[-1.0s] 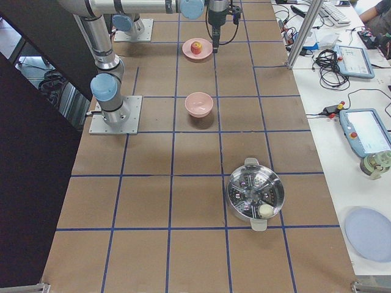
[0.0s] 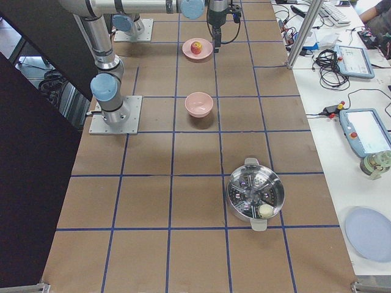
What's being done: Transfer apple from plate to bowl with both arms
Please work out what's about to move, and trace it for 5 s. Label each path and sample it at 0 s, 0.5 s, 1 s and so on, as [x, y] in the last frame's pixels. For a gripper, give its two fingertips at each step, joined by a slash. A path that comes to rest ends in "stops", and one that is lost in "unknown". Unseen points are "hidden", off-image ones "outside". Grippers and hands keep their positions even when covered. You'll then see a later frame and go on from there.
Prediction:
pink bowl: [199, 104] [199, 104] [199, 104] [199, 104] [199, 104] [199, 104] [199, 102] [201, 99] [202, 89] [204, 75] [204, 75]
left gripper: outside outside outside outside outside outside outside [201, 40]/[201, 33] [200, 45]/[200, 38] [197, 52]/[197, 46] [200, 52]/[200, 46]
right gripper: [216, 53]/[216, 47] [217, 57]/[216, 52] [215, 79]/[215, 73] [211, 96]/[211, 89] [206, 107]/[206, 100] [201, 118]/[201, 111] [200, 118]/[200, 112] [201, 111]/[201, 108] [202, 100]/[202, 98] [203, 86]/[203, 84] [213, 79]/[212, 75]

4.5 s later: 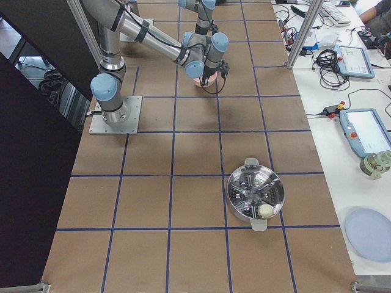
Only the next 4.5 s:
red-yellow apple: hidden hidden hidden [203, 53] [203, 64] [203, 74] stops
left gripper: [197, 52]/[197, 46] [200, 52]/[200, 46] [203, 52]/[203, 46] [204, 55]/[204, 49] [205, 63]/[204, 56] [205, 71]/[205, 63] [208, 40]/[208, 33] outside outside outside
right gripper: [203, 86]/[203, 84] [213, 79]/[213, 75] [222, 72]/[222, 67] [226, 69]/[226, 63] [224, 70]/[223, 64] [221, 72]/[221, 66] [220, 70]/[220, 63] [220, 64]/[219, 58] [219, 58]/[218, 52] [219, 53]/[218, 48]

